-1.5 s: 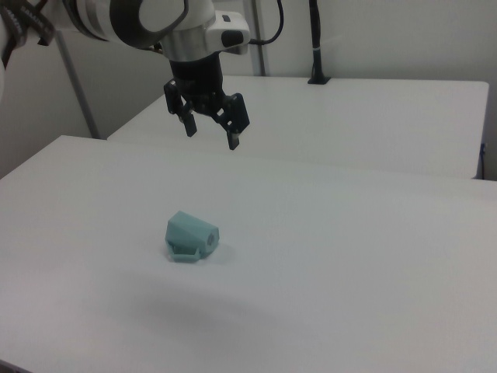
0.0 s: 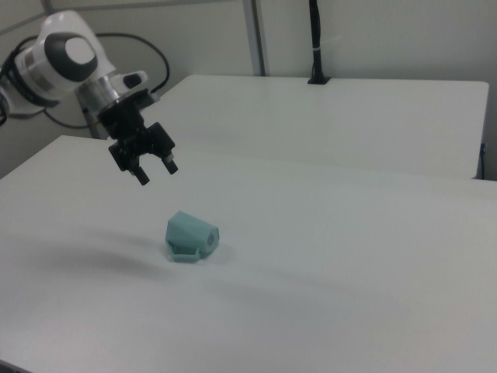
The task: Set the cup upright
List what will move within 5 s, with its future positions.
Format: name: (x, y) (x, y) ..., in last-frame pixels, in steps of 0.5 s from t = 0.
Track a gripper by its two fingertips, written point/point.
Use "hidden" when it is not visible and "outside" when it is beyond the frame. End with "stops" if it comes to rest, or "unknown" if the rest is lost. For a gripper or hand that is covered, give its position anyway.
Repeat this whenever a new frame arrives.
teal cup with handle: (191, 235) (191, 235) (191, 235) (191, 235) (191, 235) (191, 235) (187, 228) (176, 213) (177, 217) (178, 220) (180, 224)
gripper: (173, 171)/(147, 181) (160, 183)/(144, 200) (159, 189)/(146, 207) (178, 202)/(166, 221) (188, 215)/(179, 235) (191, 223)/(187, 232) (192, 220)/(191, 223) (183, 205)/(182, 207) (178, 194)/(176, 194) (193, 206)/(190, 206) (193, 224)/(190, 223)

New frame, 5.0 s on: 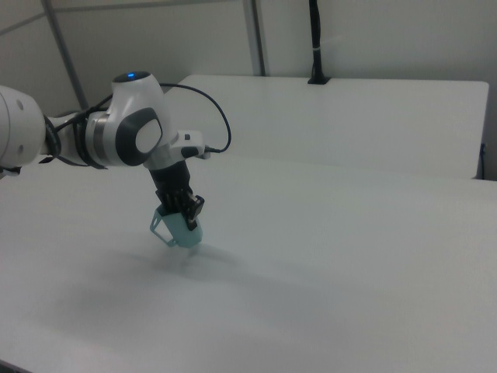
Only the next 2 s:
gripper: (194, 227)/(191, 225) (193, 233)/(190, 232) (201, 237)/(187, 229) (207, 217)/(182, 203) (213, 164)/(182, 151)

